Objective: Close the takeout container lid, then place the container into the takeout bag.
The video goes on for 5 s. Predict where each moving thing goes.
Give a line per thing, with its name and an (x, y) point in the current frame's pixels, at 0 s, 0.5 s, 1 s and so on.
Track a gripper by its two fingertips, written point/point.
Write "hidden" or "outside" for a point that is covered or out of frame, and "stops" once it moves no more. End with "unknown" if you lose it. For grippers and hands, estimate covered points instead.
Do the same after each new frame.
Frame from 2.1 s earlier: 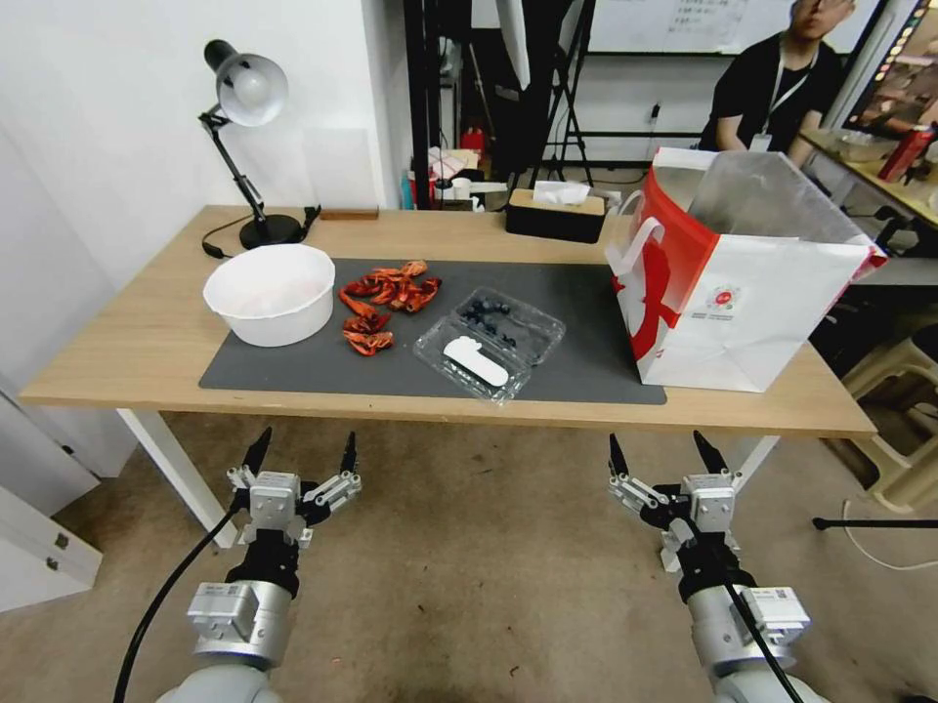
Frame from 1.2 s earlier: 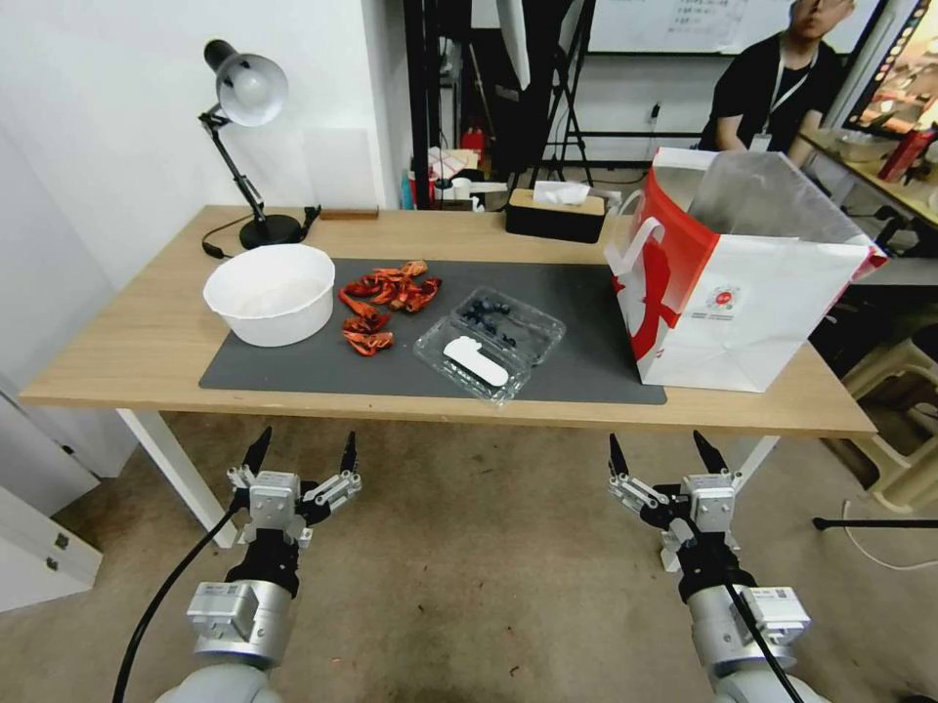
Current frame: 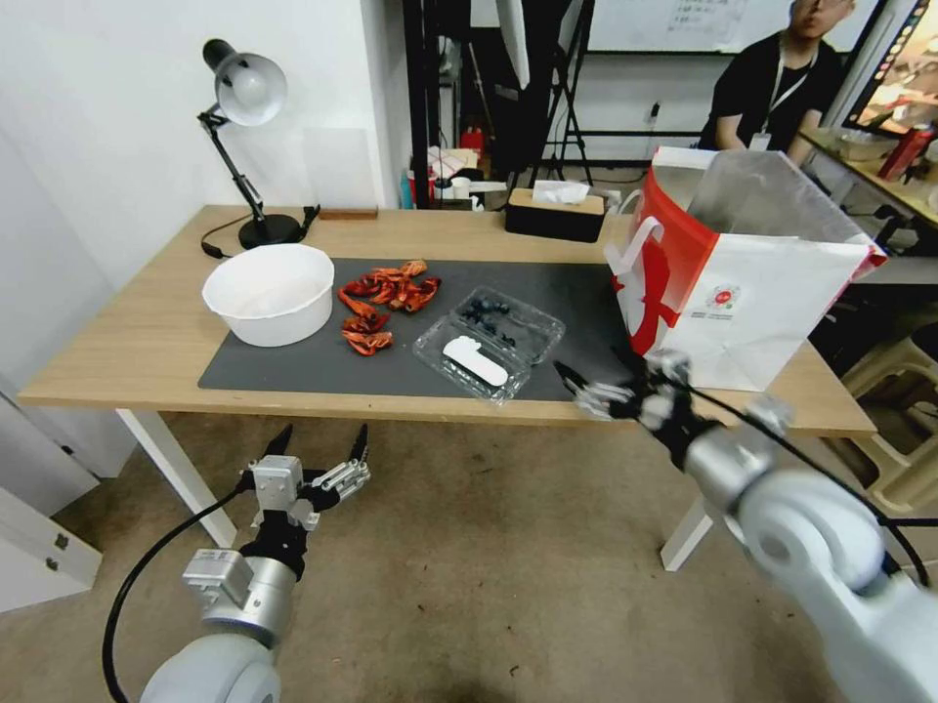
robot's left gripper: (295, 428)/(366, 428) (283, 433)/(355, 431) (281, 436)/(353, 434) (285, 441)/(356, 440) (287, 444)/(357, 443) stops
robot's right gripper: (612, 348)/(557, 363) (551, 303)/(502, 323) (571, 260)/(523, 287) (574, 265)/(530, 292) (572, 278)/(530, 308) (583, 285)/(540, 313) (581, 290)/(537, 316) (581, 297)/(536, 322) (581, 309)/(536, 329) (586, 316)/(538, 330) (595, 333)/(543, 343)

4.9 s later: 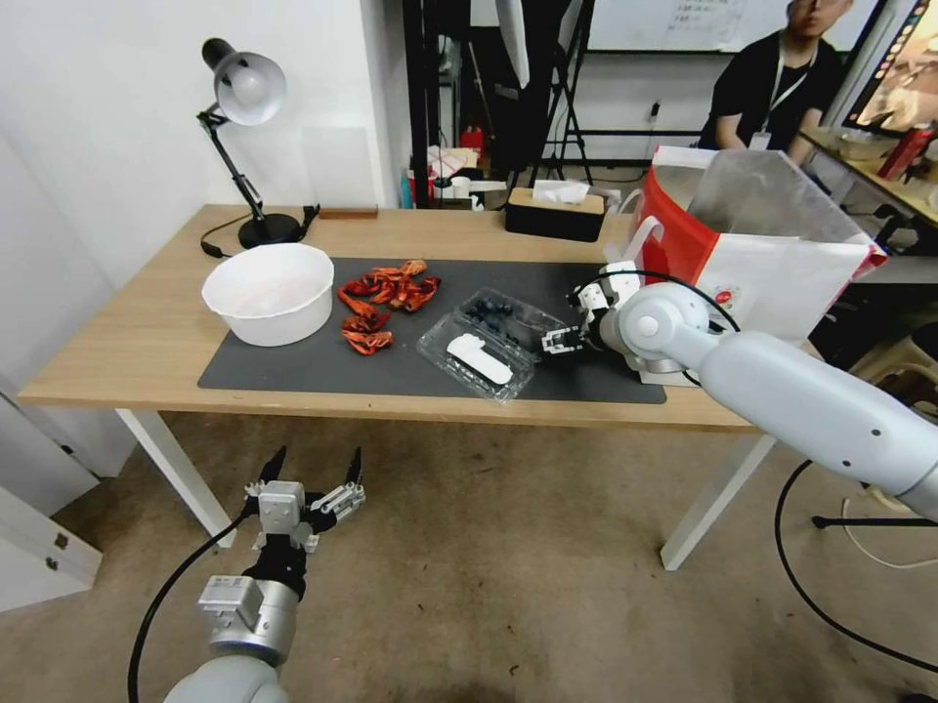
clear plastic clamshell container of blueberries: (492, 344) (497, 345) (502, 347) (511, 346) (520, 346) (523, 353) stops
robot's left gripper: (289, 449)/(360, 450) (290, 450)/(362, 451) (291, 452)/(363, 454) (293, 454)/(366, 456) (294, 457)/(367, 459) (292, 461)/(365, 462) (290, 458)/(363, 459) (297, 456)/(369, 456) (324, 461)/(392, 463) (361, 460)/(423, 453) (436, 417)/(472, 379)
robot's right gripper: (594, 331)/(543, 342) (602, 340)/(548, 348) (608, 350)/(552, 356) (608, 365)/(550, 370) (604, 385)/(546, 388) (607, 354)/(549, 360) (611, 297)/(553, 308) (674, 326)/(606, 340) (702, 450)/(631, 452) (693, 463)/(624, 463) (662, 459)/(597, 463)

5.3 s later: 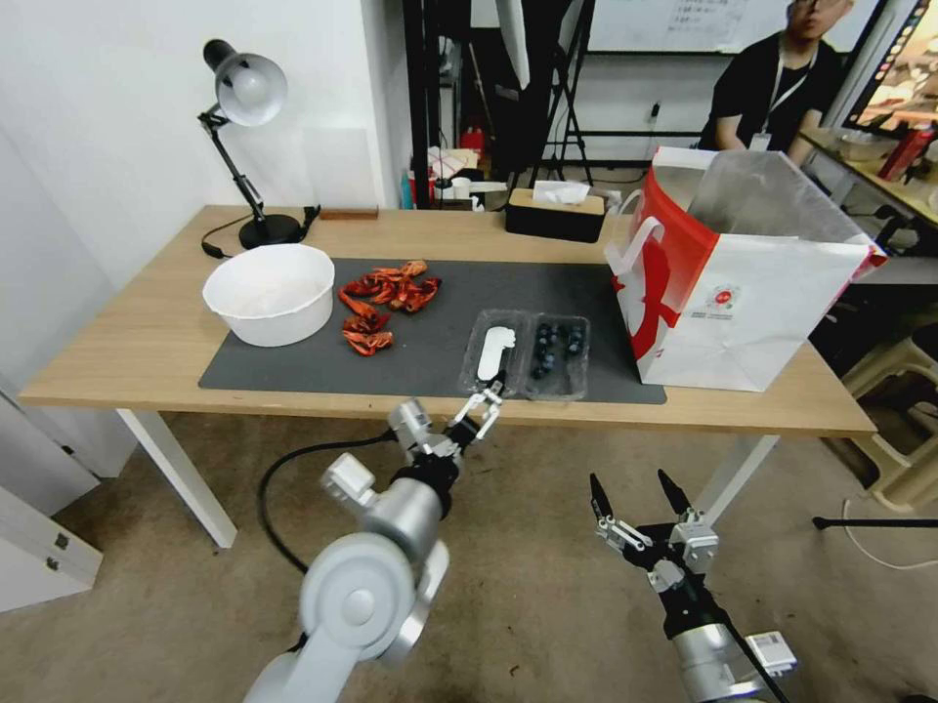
clear plastic clamshell container of blueberries: (525, 356) (525, 356) (525, 356) (525, 356) (526, 356) (527, 355) (528, 347) (536, 344) (547, 342) (555, 344) (559, 347)
robot's left gripper: (471, 413)/(507, 375) (492, 402)/(528, 362) (498, 402)/(536, 363) (499, 402)/(536, 362) (500, 403)/(537, 363) (503, 398)/(538, 356) (505, 382)/(537, 341) (502, 363)/(543, 335) (518, 345)/(568, 340) (552, 358)/(605, 369) (554, 371)/(605, 369)
robot's right gripper: (658, 472)/(593, 477) (659, 479)/(594, 483) (662, 481)/(598, 485) (661, 482)/(597, 486) (664, 486)/(599, 490) (664, 491)/(599, 494) (664, 493)/(599, 497) stops

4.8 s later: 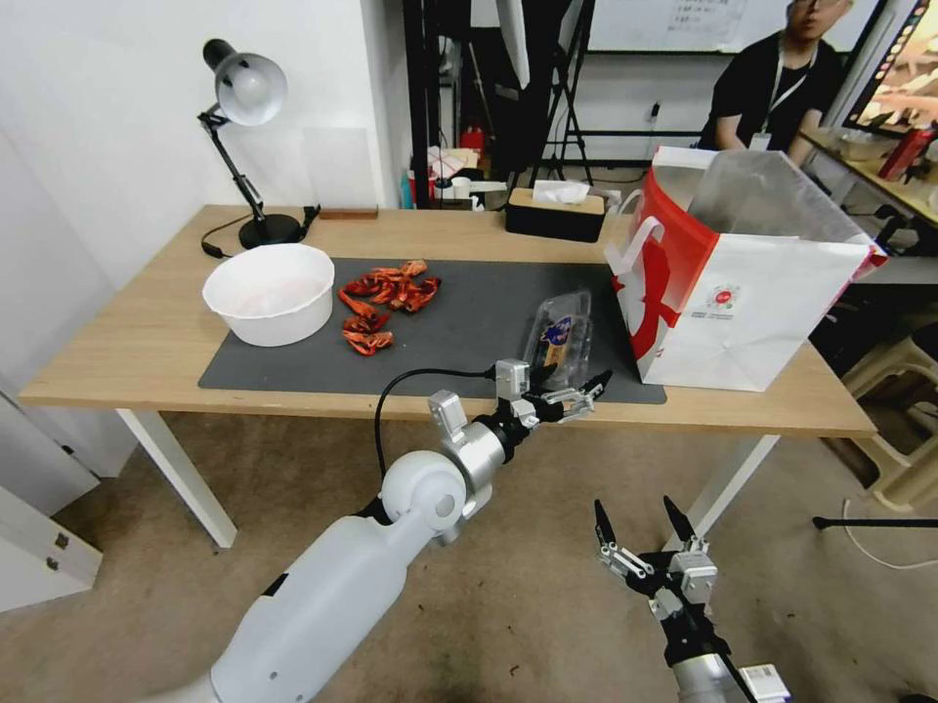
robot's left gripper: (559, 370)/(611, 376) (544, 379)/(591, 367) (551, 368)/(575, 361) (554, 367)/(554, 367) (547, 370)/(547, 370) (553, 370)/(553, 370) (560, 370)/(560, 369) (560, 369)/(560, 369) (559, 368)/(559, 368) (555, 366)/(555, 366) (537, 351)/(537, 351)
robot's right gripper: (664, 498)/(598, 503) (661, 497)/(595, 502) (659, 481)/(595, 487) (664, 430)/(606, 434) (660, 360)/(633, 327) (641, 359)/(610, 322) (626, 357)/(594, 319) (602, 360)/(566, 326) (590, 363)/(554, 332) (574, 363)/(558, 350) (568, 354)/(568, 354)

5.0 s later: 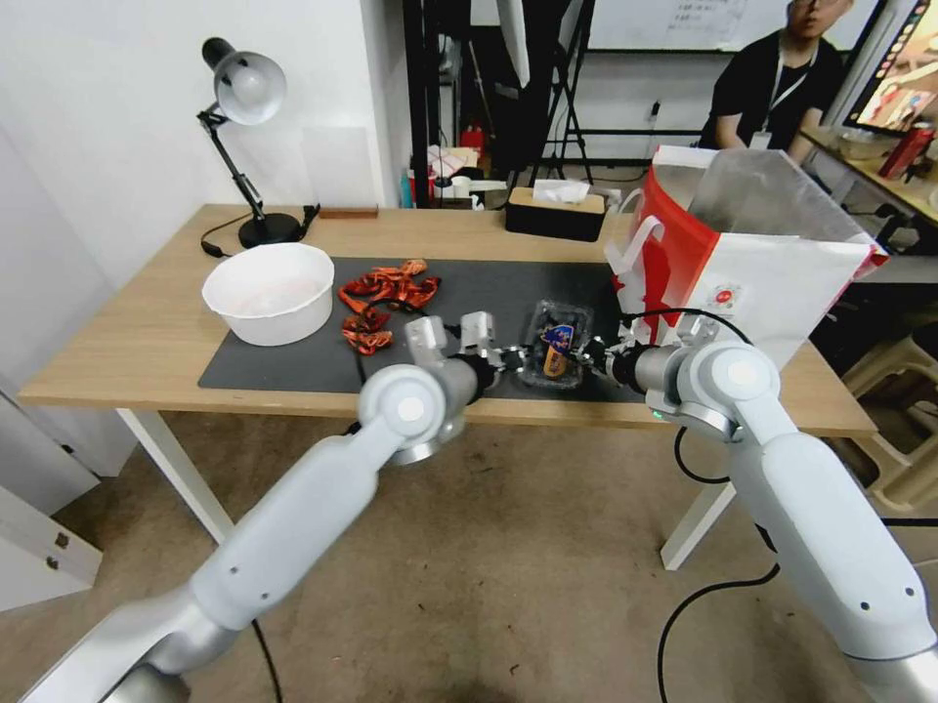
clear plastic clamshell container of blueberries: (555, 346) (542, 329) (532, 281) (556, 217) (689, 136) (769, 88) hidden hidden hidden hidden hidden
robot's left gripper: (537, 351)/(537, 351) (445, 351)/(449, 351) (310, 370)/(352, 370) (290, 423)/(354, 418) (286, 432)/(350, 427) (293, 440)/(356, 436) (295, 440)/(358, 436) (295, 438)/(357, 434) (297, 438)/(358, 435) (300, 438)/(361, 437) (305, 440)/(366, 441)
robot's right gripper: (568, 354)/(568, 354) (561, 345)/(561, 345) (542, 307)/(541, 307) (552, 223)/(552, 223) (741, 95)/(740, 95) (775, 129)/(774, 129) (789, 160)/(751, 147) (711, 156)/(650, 146) (665, 276)/(601, 289) (717, 401)/(650, 402) (714, 448)/(654, 439)

